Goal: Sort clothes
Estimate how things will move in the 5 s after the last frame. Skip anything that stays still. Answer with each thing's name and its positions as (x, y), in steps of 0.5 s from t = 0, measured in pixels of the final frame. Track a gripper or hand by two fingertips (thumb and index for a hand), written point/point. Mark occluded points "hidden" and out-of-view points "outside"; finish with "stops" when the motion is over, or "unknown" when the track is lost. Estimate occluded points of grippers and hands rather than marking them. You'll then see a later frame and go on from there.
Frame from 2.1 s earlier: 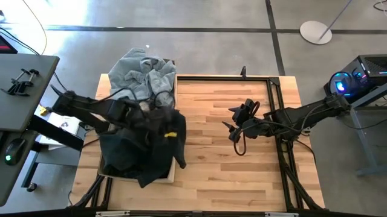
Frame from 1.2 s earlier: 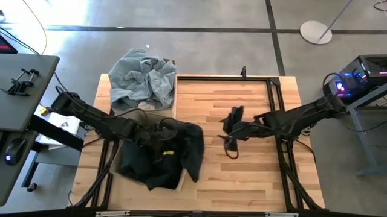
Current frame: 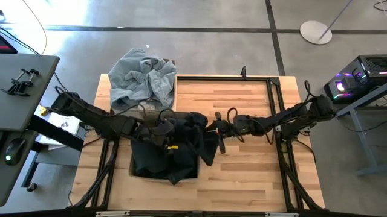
dark denim garment: (172, 147) (172, 147) (171, 147) (171, 147) (173, 147) (171, 147) (165, 146) (159, 146) (158, 146) (160, 146) (149, 149)
beige fabric bin: (164, 147) (167, 146) (170, 146) (172, 145) (172, 145) (171, 145) (165, 145) (159, 145) (158, 145) (159, 146) (148, 148)
robot's left gripper: (178, 137)/(178, 137) (183, 132)/(183, 132) (183, 124)/(184, 127) (165, 121)/(164, 127) (167, 135)/(165, 141) (167, 131)/(168, 136) (163, 130)/(165, 134) (150, 123)/(153, 128) (134, 117)/(136, 122) (140, 154)/(140, 155) (143, 161)/(143, 161)
robot's right gripper: (201, 139)/(201, 131) (193, 126)/(193, 126) (180, 134)/(180, 133) (186, 135)/(186, 135) (182, 139)/(181, 133) (183, 122)/(185, 114) (178, 134)/(179, 129) (176, 127)/(177, 121) (193, 142)/(193, 136) (205, 137)/(206, 132) (195, 140)/(196, 135)

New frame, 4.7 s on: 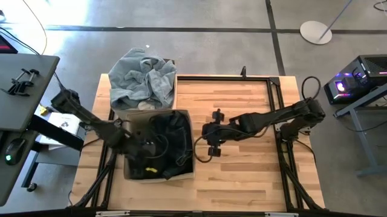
dark denim garment: (160, 146) (141, 150) (136, 153) (136, 153) (136, 155) (135, 164) stops
beige fabric bin: (159, 146) (140, 149) (135, 151) (135, 152) (135, 153) (133, 163) stops
robot's left gripper: (148, 164)/(148, 164) (140, 158)/(140, 158) (151, 122)/(151, 122) (139, 113)/(139, 113) (140, 119)/(140, 119) (136, 128)/(136, 128) (137, 125)/(137, 125) (155, 108)/(155, 108) (133, 101)/(133, 101) (132, 109)/(132, 109) (130, 115)/(130, 115)
robot's right gripper: (204, 138)/(205, 132) (181, 144)/(181, 139) (179, 146)/(178, 140) (206, 134)/(207, 128) (212, 138)/(213, 133) (215, 139)/(216, 133) (215, 138)/(217, 132) (250, 111)/(252, 107) (256, 122)/(256, 118) (258, 126)/(257, 122) (251, 134)/(250, 130)

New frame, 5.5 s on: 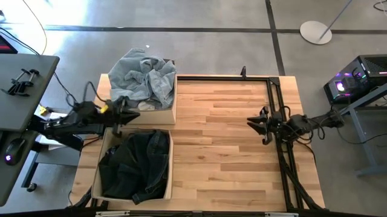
robot's left gripper: (140, 114)/(140, 114) (149, 120)/(149, 120) stops
robot's right gripper: (247, 123)/(247, 119) (245, 122)/(245, 119) (245, 122)/(245, 119) (245, 130)/(244, 128) stops

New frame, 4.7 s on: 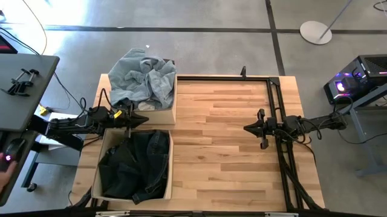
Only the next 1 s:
human hand: (15, 162)/(2, 154) (19, 155)/(8, 144) (19, 155)/(9, 144)

